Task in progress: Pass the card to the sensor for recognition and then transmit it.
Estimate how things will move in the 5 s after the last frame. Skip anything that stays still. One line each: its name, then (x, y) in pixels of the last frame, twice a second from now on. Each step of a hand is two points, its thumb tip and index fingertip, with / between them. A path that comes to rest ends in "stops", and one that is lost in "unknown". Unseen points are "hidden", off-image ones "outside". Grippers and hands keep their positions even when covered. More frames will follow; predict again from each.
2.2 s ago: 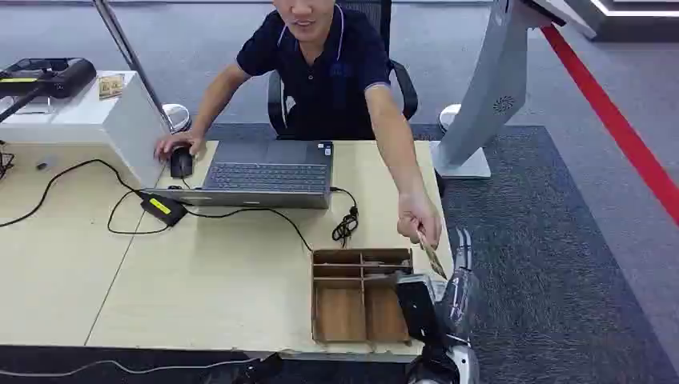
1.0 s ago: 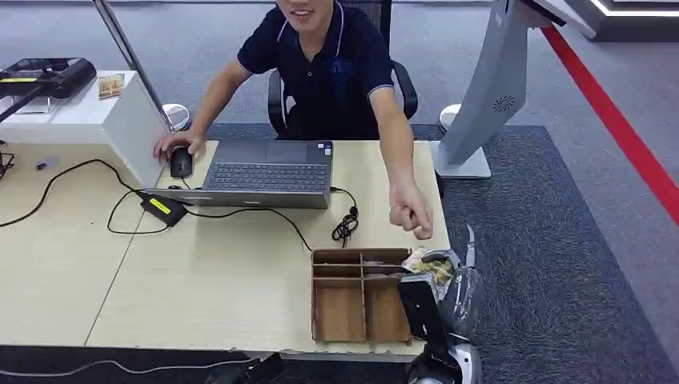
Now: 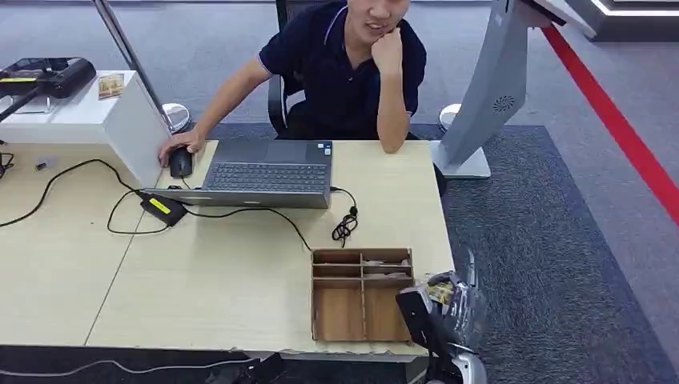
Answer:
yellow-green picture card: (436, 292) (440, 303) (440, 308) (439, 305) (436, 286) (417, 250) (402, 232) (376, 204) (315, 131) (294, 103) (300, 105)
robot hand: (423, 290)/(428, 281) (428, 302)/(433, 295) (428, 306)/(434, 298) (427, 303)/(432, 295) (424, 284)/(430, 275) (407, 250)/(411, 240) (393, 234)/(396, 221) (387, 237)/(403, 215) (379, 242)/(425, 202) (372, 254)/(424, 202) (365, 272)/(408, 211)
human hand on the right: (395, 31)/(378, 42) (395, 33)/(377, 44) (394, 34)/(375, 46) (404, 43)/(390, 55) (448, 105)/(453, 116) (428, 192)/(435, 210) (385, 190)/(404, 214) (357, 161)/(372, 189) (310, 115)/(314, 127) (296, 99)/(293, 105) (303, 102)/(296, 108)

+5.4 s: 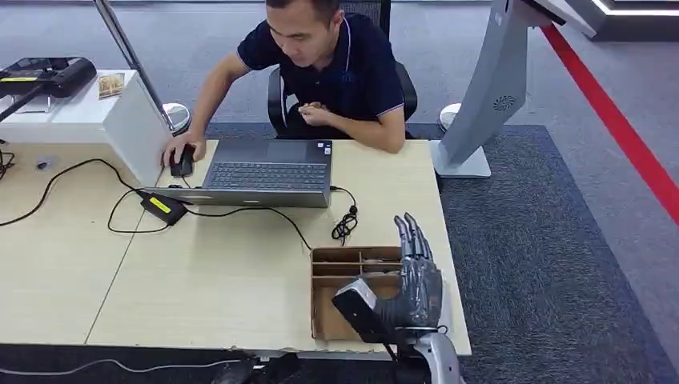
robot hand: (361, 284)/(397, 217) (356, 285)/(386, 223) (353, 289)/(378, 227) (350, 292)/(372, 231) (350, 293)/(370, 234) (357, 294)/(375, 235) (368, 289)/(385, 232) (374, 285)/(391, 228) (376, 281)/(393, 224) (378, 277)/(393, 221) (378, 275)/(392, 222)
human hand on the left: (196, 158)/(176, 160) (195, 157)/(174, 159) (193, 156)/(172, 158) (192, 155)/(171, 157) (192, 155)/(171, 157) (192, 155)/(171, 157) (191, 152)/(169, 158) (190, 149)/(167, 158) stops

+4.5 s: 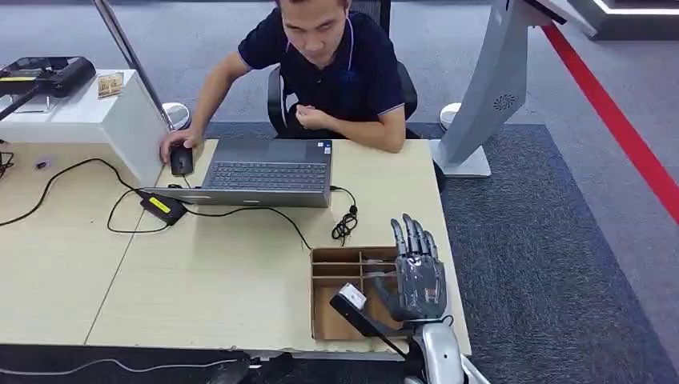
robot hand: (378, 277)/(394, 221) (378, 275)/(392, 222) (377, 274)/(392, 221) (378, 275)/(392, 222) (381, 275)/(391, 229) (383, 275)/(389, 236) (384, 276)/(389, 240) (385, 275)/(396, 248) (387, 273)/(398, 255) (389, 272)/(397, 260) (394, 267)/(399, 257)

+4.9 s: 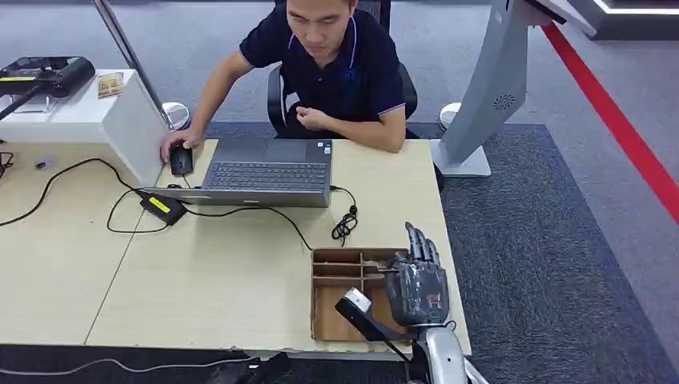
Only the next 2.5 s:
yellow-green picture card: hidden hidden hidden (297, 105) (369, 141) (366, 163)
tan picture card: (384, 265) (405, 243) (413, 221) (420, 198) (373, 190) (358, 192)
robot hand: (389, 272)/(396, 261) (406, 256)/(406, 247) (415, 239)/(415, 229) (423, 222)/(424, 211) (378, 209)/(377, 199) (362, 211)/(362, 200)
human hand on the right: (298, 108)/(298, 116) (298, 108)/(298, 116) (295, 103)/(293, 111) (292, 98)/(287, 107) (367, 137)/(348, 145) (367, 158)/(375, 173)

